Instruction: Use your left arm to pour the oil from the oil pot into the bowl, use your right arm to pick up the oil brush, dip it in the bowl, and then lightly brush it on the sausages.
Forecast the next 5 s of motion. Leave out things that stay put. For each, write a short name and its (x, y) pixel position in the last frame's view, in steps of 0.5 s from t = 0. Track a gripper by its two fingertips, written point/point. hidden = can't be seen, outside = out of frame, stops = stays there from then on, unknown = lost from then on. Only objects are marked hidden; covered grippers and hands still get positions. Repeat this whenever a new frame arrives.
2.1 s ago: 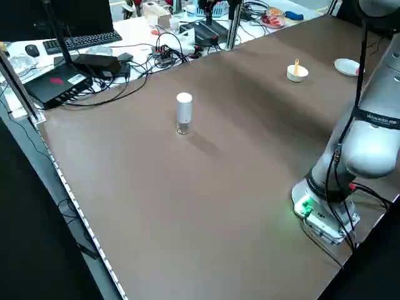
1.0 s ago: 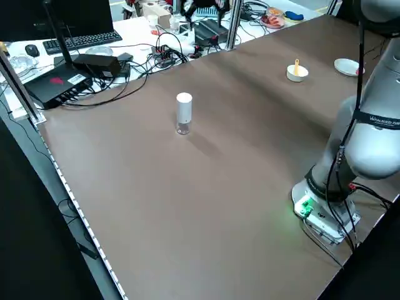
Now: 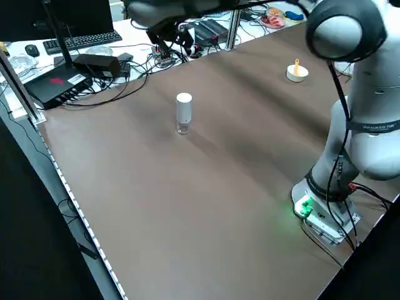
white and clear oil bottle: (184, 113) (184, 113) (184, 113) (184, 113) hidden hidden hidden hidden hidden hidden (193, 88)
robot's left gripper: (189, 52)/(168, 49) (179, 70)/(161, 63) (185, 94)/(169, 86) (188, 104)/(173, 95) (190, 107)/(176, 98) (193, 109)/(179, 99) (195, 109)/(182, 99) (196, 107)/(186, 99) (196, 106)/(188, 100) (197, 101)/(189, 95) (205, 78)/(198, 73)

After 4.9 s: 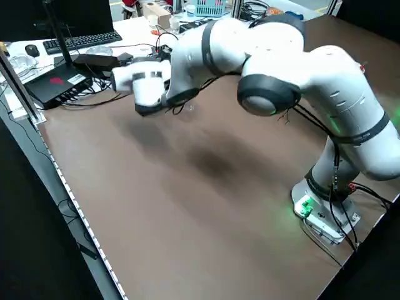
white and clear oil bottle: (191, 89) (211, 79) (231, 68) (252, 60) (274, 61) (285, 62) (288, 61) (290, 62) (291, 64) (291, 65) (277, 55)
robot's left gripper: (204, 80)/(196, 76) (223, 62)/(215, 60) (244, 59)/(235, 57) (266, 52)/(257, 52) (287, 56)/(276, 56) (298, 57)/(288, 57) (293, 58)/(283, 57) (295, 66)/(286, 64) (295, 69)/(286, 66) (294, 68)/(286, 64) (286, 55)/(277, 52)
robot's right gripper: outside outside outside outside outside (361, 3)/(356, 4) (355, 8)/(351, 7) (346, 15)/(342, 13) (334, 23)/(332, 19) (328, 29)/(325, 24) (321, 34)/(319, 29)

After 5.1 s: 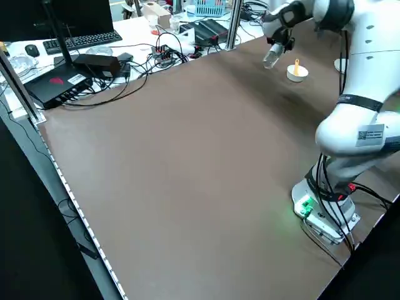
white and clear oil bottle: (275, 53) (264, 54) (251, 57) (235, 61) (225, 64) hidden hidden hidden hidden hidden hidden
orange oil brush: (296, 69) (296, 69) (296, 69) hidden hidden hidden hidden hidden (297, 66) (299, 57) (326, 52)
robot's left gripper: (284, 53)/(275, 50) (276, 52)/(268, 49) (269, 49)/(262, 47) (253, 49)/(246, 45) (232, 56)/(225, 51) (215, 67)/(207, 61) (204, 79)/(196, 73) (198, 94)/(189, 89) (197, 103)/(188, 97) (195, 107)/(180, 97) (193, 108)/(177, 97)
robot's right gripper: (320, 36)/(317, 31) (310, 41)/(310, 37) (300, 43)/(302, 41) (295, 50)/(296, 49) (295, 57)/(296, 56) (296, 60)/(298, 60) (297, 62)/(297, 62) (297, 62)/(298, 62) (299, 60)/(299, 60) (300, 51)/(300, 51) (327, 32)/(327, 31)

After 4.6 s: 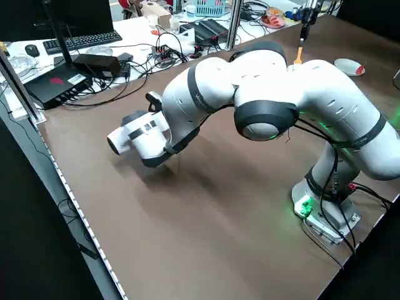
orange oil brush: (299, 56) (332, 52) (352, 49) hidden hidden (352, 54) (347, 52) (339, 49) (331, 46) (325, 49) (320, 55)
robot's left gripper: (195, 107)/(180, 97) (191, 109)/(176, 97) (181, 102)/(166, 87) (189, 64)/(173, 52) (220, 42)/(201, 41) (238, 35)/(215, 39) (263, 32)/(240, 32) (273, 27)/(251, 27) (266, 19)/(245, 18) (255, 19)/(235, 19) (243, 20)/(223, 21)
robot's right gripper: (301, 47)/(301, 47) (336, 31)/(336, 31) (352, 46)/(352, 46) (351, 55)/(351, 55) (351, 53)/(351, 53) (350, 47)/(349, 47) (341, 46)/(341, 46) (335, 31)/(335, 31) (332, 33)/(331, 33) (329, 40)/(329, 40) (324, 47)/(323, 47)

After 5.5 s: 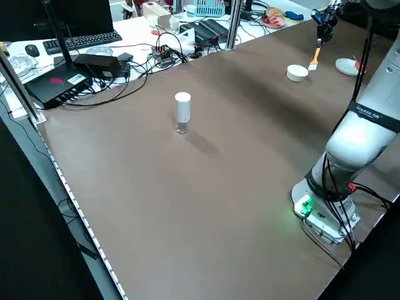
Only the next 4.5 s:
orange oil brush: (315, 59) (308, 61) (303, 64) (299, 66) (298, 67) stops
robot's right gripper: (320, 47)/(319, 47) (314, 51)/(313, 51) (308, 51)/(307, 51) (304, 55)/(303, 54) (309, 54)/(303, 50) (326, 32)/(320, 29) outside outside outside outside

